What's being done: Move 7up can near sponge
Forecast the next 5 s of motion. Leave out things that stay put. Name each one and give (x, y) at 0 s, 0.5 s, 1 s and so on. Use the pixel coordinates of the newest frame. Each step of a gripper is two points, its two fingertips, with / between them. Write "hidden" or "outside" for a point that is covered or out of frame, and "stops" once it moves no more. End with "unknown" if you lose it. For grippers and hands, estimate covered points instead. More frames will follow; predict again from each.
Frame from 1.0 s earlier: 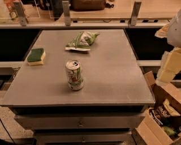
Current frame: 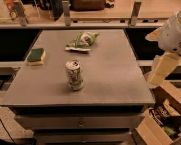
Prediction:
7up can: (75, 75) (75, 75) (75, 75) (75, 75) (72, 76) (71, 75) (73, 72) (68, 58) (57, 46) (41, 46) (32, 50)
robot gripper: (146, 38)/(150, 86) (125, 42)/(128, 87) (103, 45)/(105, 88) (83, 47)/(84, 89) (66, 53)/(67, 86) (57, 59)/(56, 80) (58, 59)/(58, 73) (53, 45)/(53, 58) (40, 31)/(40, 43) (22, 31)/(22, 42) (13, 36)/(13, 46)

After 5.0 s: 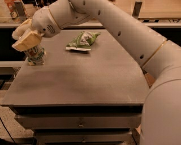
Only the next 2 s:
7up can: (32, 50) (32, 56) (31, 60) (31, 62) (33, 63)
robot gripper: (13, 36)/(13, 46) (14, 43)/(13, 52) (14, 47)/(13, 56) (17, 45)/(15, 62) (24, 39)/(21, 69)

